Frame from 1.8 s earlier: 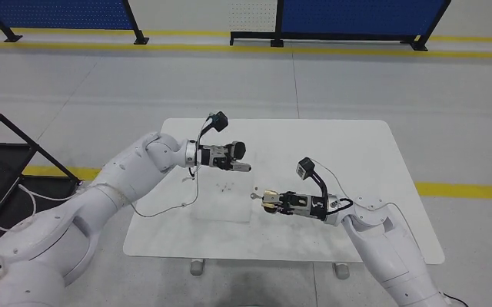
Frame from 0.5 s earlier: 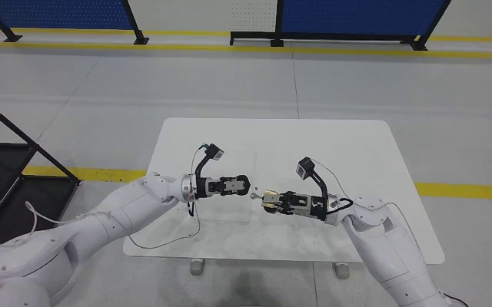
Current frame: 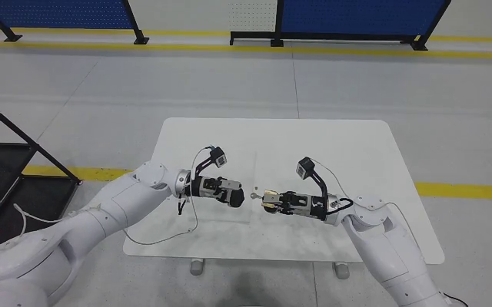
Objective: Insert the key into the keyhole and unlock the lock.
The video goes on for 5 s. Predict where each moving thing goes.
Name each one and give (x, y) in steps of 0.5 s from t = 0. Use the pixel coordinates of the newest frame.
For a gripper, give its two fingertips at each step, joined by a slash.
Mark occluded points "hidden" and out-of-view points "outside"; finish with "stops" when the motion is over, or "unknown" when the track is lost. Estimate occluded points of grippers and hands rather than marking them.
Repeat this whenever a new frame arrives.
robot's left gripper: (244, 199)/(239, 184) (246, 204)/(242, 188) (249, 203)/(244, 192) (254, 197)/(253, 194) (255, 197)/(255, 197) (258, 196)/(258, 196) (259, 197)/(259, 197) (262, 198)/(262, 198) stops

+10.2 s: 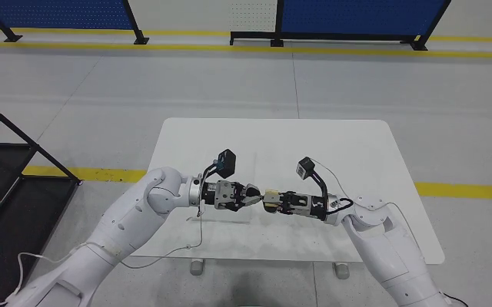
brass padlock: (274, 199) (274, 199) (274, 199) (274, 199) (274, 199) (274, 199) (273, 198) (275, 185) stops
small silver key: (261, 197) (262, 198) (262, 198) (262, 199) (262, 200) (262, 200) (262, 200) (267, 188) (270, 185) (273, 187) (273, 188)
robot's left gripper: (262, 198)/(262, 199) (262, 200)/(262, 200) (263, 202)/(263, 202) (262, 200)/(262, 202) (238, 168)/(245, 210) (216, 158)/(227, 198) (208, 156)/(222, 194) stops
robot's right gripper: (263, 199)/(263, 199) (263, 199)/(263, 199) (263, 199)/(263, 199) (263, 199)/(263, 199) (263, 199)/(263, 199) (263, 199)/(263, 199) (263, 199)/(263, 200) (267, 186)/(267, 187) (269, 182)/(269, 183) (271, 184)/(272, 185) (272, 185)/(275, 186)

